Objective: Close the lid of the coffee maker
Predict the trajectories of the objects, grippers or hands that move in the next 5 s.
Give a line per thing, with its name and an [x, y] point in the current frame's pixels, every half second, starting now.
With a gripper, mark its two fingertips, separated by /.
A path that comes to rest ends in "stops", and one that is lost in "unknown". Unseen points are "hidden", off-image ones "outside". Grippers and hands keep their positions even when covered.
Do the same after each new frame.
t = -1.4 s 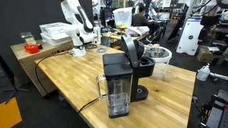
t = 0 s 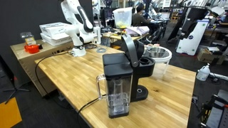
black robot gripper: [179, 35]/[185, 38] [168, 28]/[171, 36] [150, 18]/[156, 31] [149, 18]/[155, 30] [144, 20]/[150, 32] [132, 19]/[138, 31] [120, 11]/[127, 27] [115, 13]/[122, 26] [116, 18]/[118, 24] [118, 28]/[119, 29] [119, 33]/[120, 34]

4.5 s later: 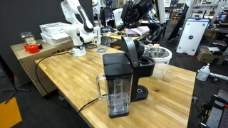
black coffee maker lid with gray handle: [133, 48] [133, 48] [134, 48] [136, 49] [139, 50] [140, 53] [141, 55] [141, 56] [141, 58] stops
black robot gripper: [118, 28]/[119, 30] [119, 33]/[120, 35] [121, 33]/[123, 35] [128, 32]/[130, 33] [137, 35]/[139, 36] [141, 38]/[143, 39] [146, 42]/[147, 43] [150, 47]/[151, 48] [151, 49]/[153, 50] [149, 39]/[151, 40] [164, 25]/[166, 26]

